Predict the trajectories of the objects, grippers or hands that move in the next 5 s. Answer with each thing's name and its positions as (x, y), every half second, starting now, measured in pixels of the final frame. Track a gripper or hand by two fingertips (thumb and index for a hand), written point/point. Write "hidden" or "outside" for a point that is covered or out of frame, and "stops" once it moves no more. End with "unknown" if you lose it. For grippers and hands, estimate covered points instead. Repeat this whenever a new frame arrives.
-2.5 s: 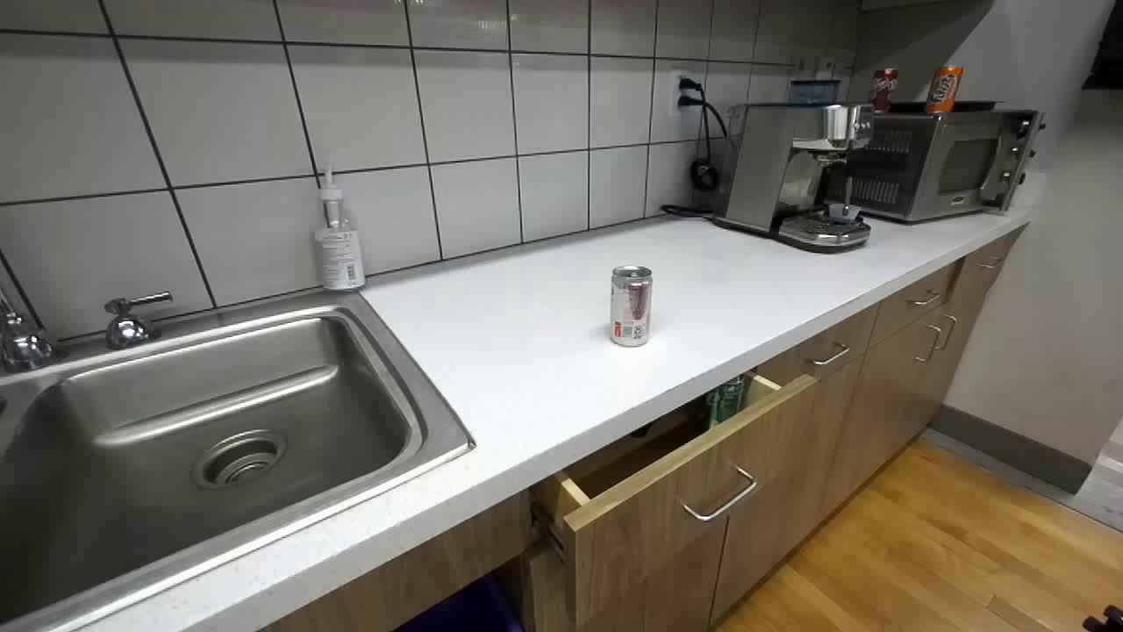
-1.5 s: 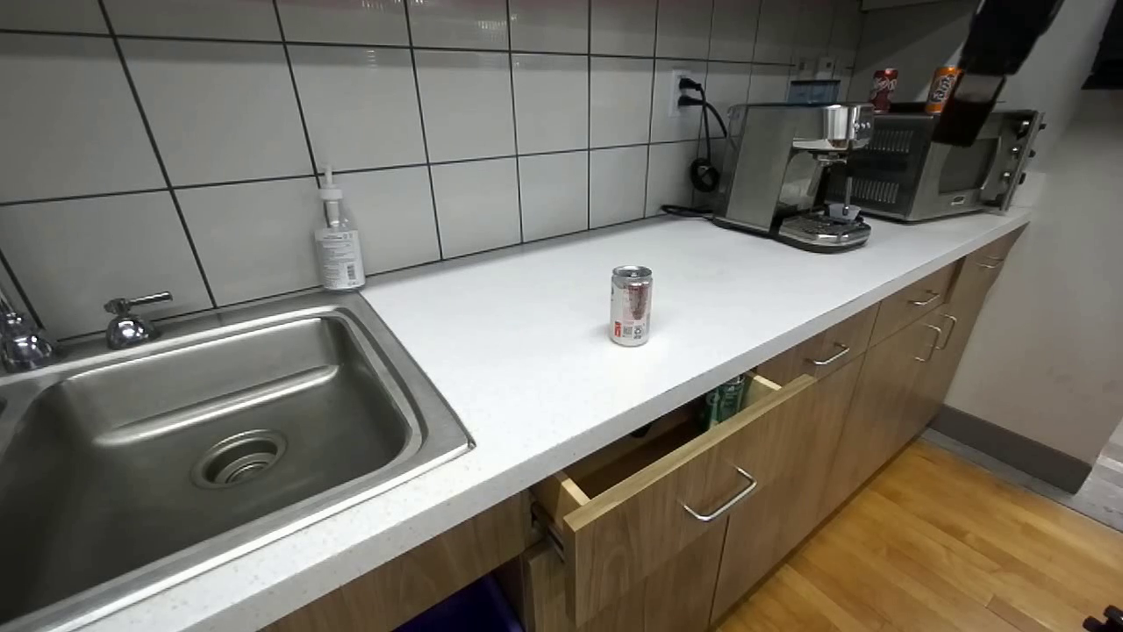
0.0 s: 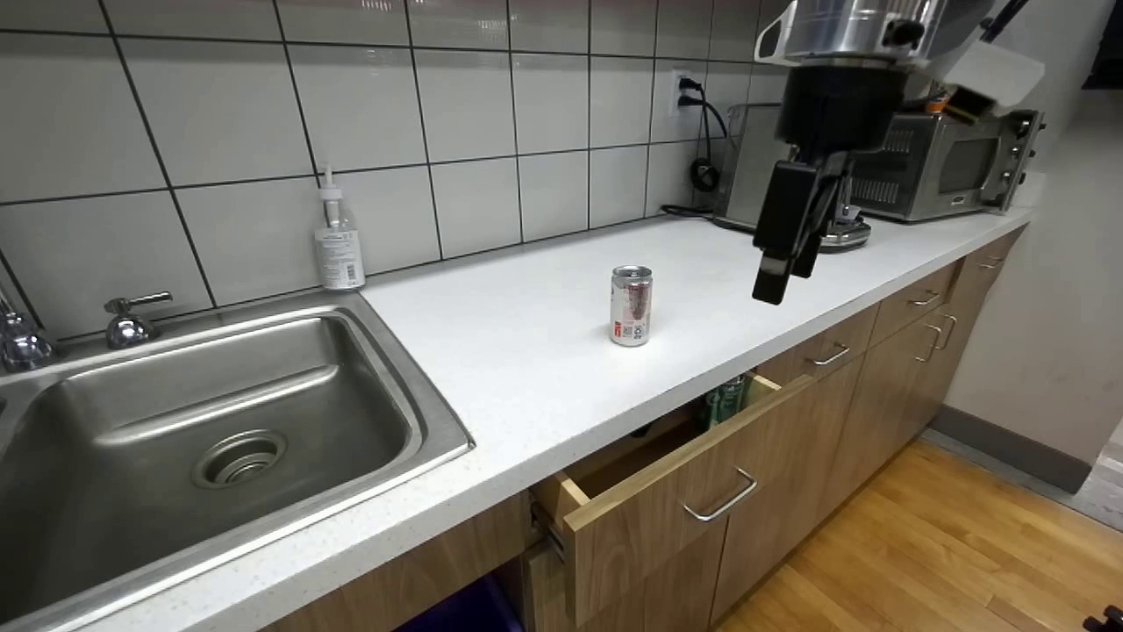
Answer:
gripper: (793, 273)/(769, 300) (762, 303)/(730, 330) (740, 333)/(703, 362) (736, 336)/(698, 365) (737, 338)/(699, 367) (741, 358)/(700, 386) (723, 380)/(679, 410) (718, 394)/(674, 426) (710, 405)/(666, 438) (702, 412)/(658, 445) (693, 414)/(650, 447)

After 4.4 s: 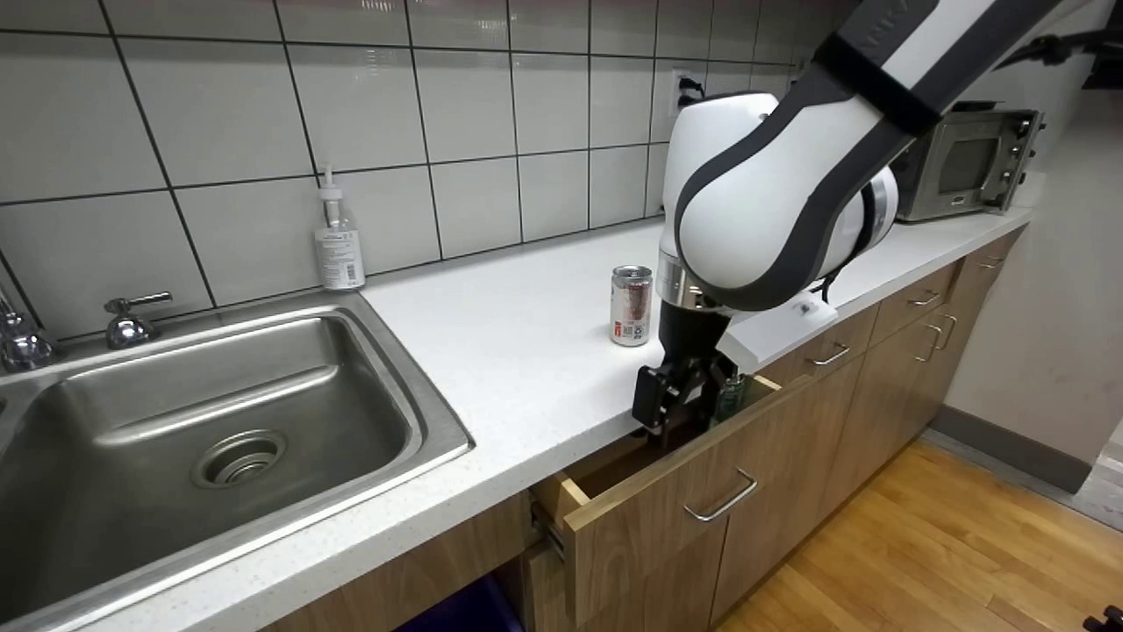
wooden drawer with metal handle: (670, 478) (670, 478) (670, 478) (670, 478) (670, 478) (671, 478) (674, 481) (679, 484) (687, 489) (695, 494) (707, 502)
gripper: (704, 411)/(660, 445) (695, 413)/(651, 446) (687, 417)/(644, 450) (679, 422)/(636, 456) (682, 430)/(639, 465) (686, 437)/(642, 471) (692, 441)/(646, 475) (699, 446)/(651, 480) (708, 454)/(660, 489) (720, 466)/(672, 503) (737, 482)/(688, 522)

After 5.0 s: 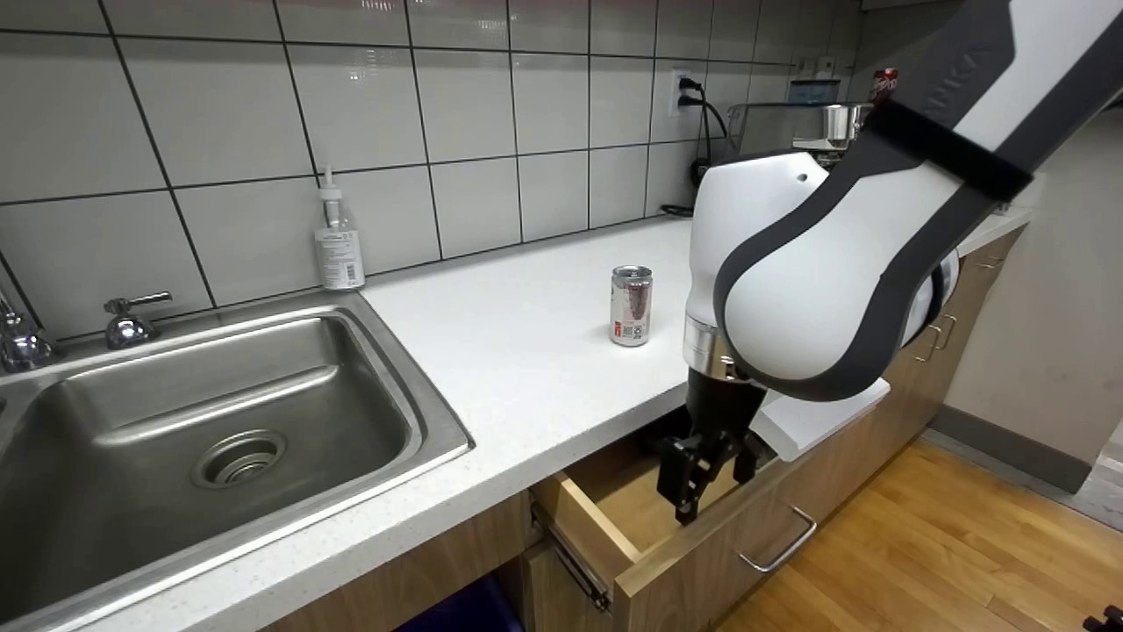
wooden drawer with metal handle: (707, 502) (722, 511) (730, 517) stops
gripper: (737, 482)/(688, 522) (752, 509)/(700, 552) (765, 524)/(708, 568) (765, 521)/(705, 563) (760, 483)/(697, 520) (769, 435)/(705, 462) (769, 388)/(706, 408) (759, 342)/(698, 359) (737, 313)/(678, 327) (719, 295)/(661, 307) (706, 278)/(650, 289)

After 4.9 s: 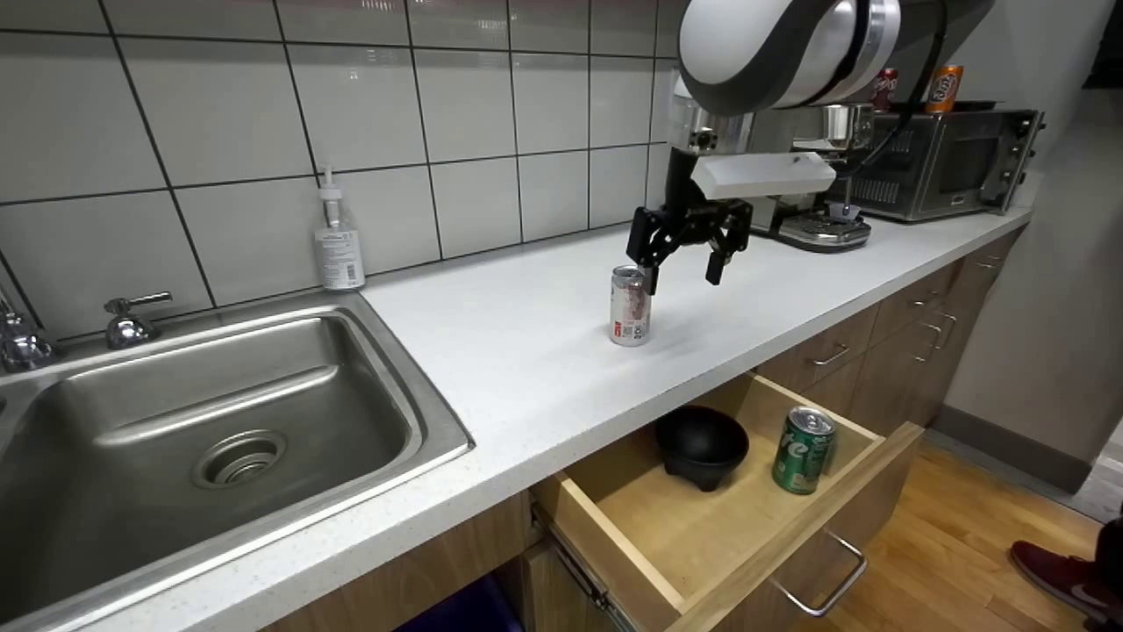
silver soda can: (630, 305) (630, 305) (630, 305) (630, 305) (630, 305) (630, 305) (630, 305) (630, 305) (633, 302) (642, 300) (656, 315)
human hand: outside outside outside outside outside outside outside outside (1111, 162)/(1112, 174) (1092, 165)/(1097, 180) (1081, 162)/(1084, 178)
gripper: (710, 281)/(653, 293) (696, 269)/(641, 280) (679, 261)/(626, 272) (665, 263)/(613, 275) (654, 272)/(605, 285) (654, 282)/(605, 296) (656, 288)/(607, 303) (648, 297)/(616, 306) (650, 294)/(618, 304) (661, 286)/(628, 297) (674, 301)/(642, 313)

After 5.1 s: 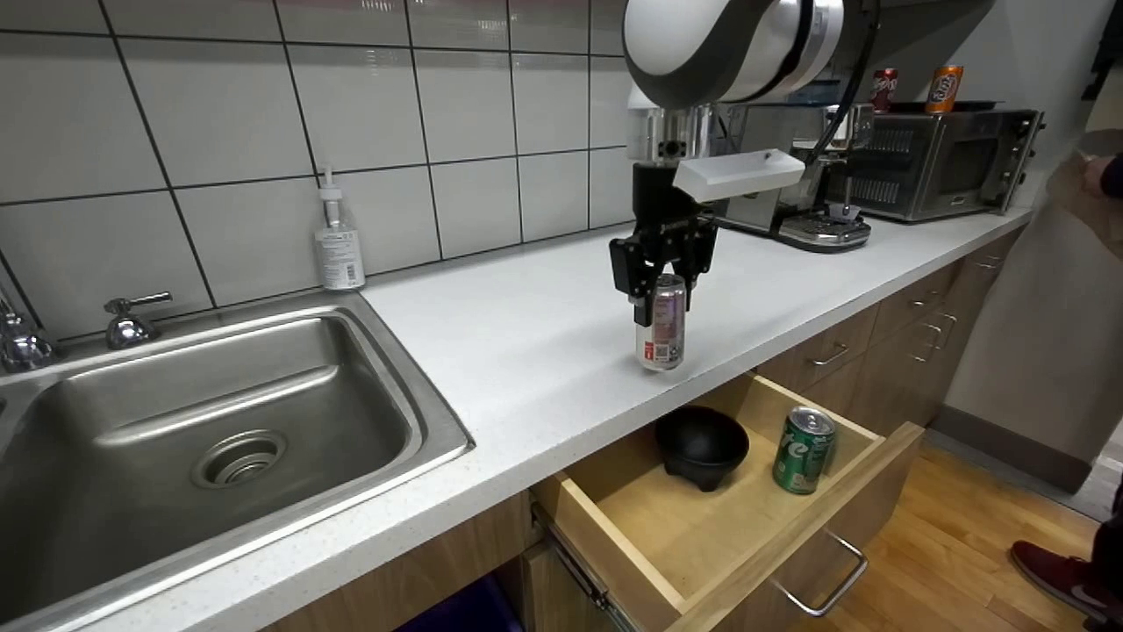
silver soda can: (660, 323) (671, 353) (681, 381) (689, 407) (697, 432) (703, 448) (700, 467) (697, 490) (695, 504) (696, 511) (697, 515)
gripper: (679, 309)/(646, 322) (688, 338)/(656, 356) (696, 363)/(666, 384) (703, 386)/(674, 409) (710, 410)/(683, 436) (715, 426)/(690, 455) (712, 444)/(689, 476) (707, 466)/(685, 499) (704, 479)/(682, 513) (705, 487)/(684, 521) (708, 491)/(686, 527)

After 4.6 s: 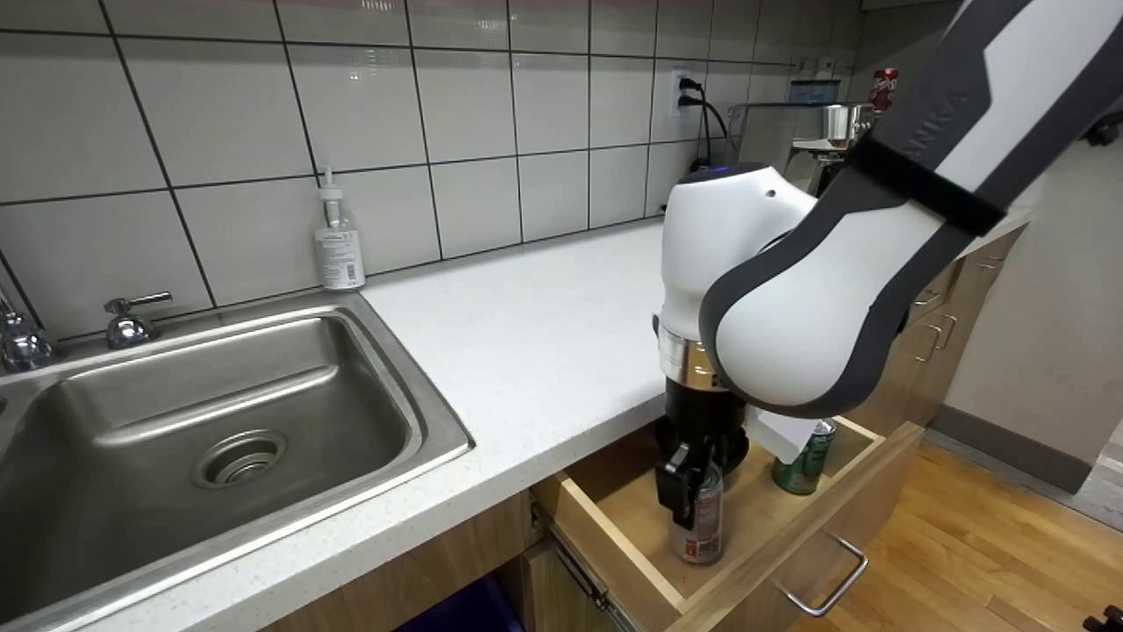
gripper: (706, 487)/(685, 522) (709, 488)/(685, 528) (713, 477)/(681, 528) (704, 457)/(671, 506) (705, 442)/(669, 490) (706, 443)/(670, 492) (711, 448)/(675, 496) (730, 442)/(691, 491) (769, 449)/(728, 499) (812, 474)/(770, 528) (853, 503)/(813, 562)

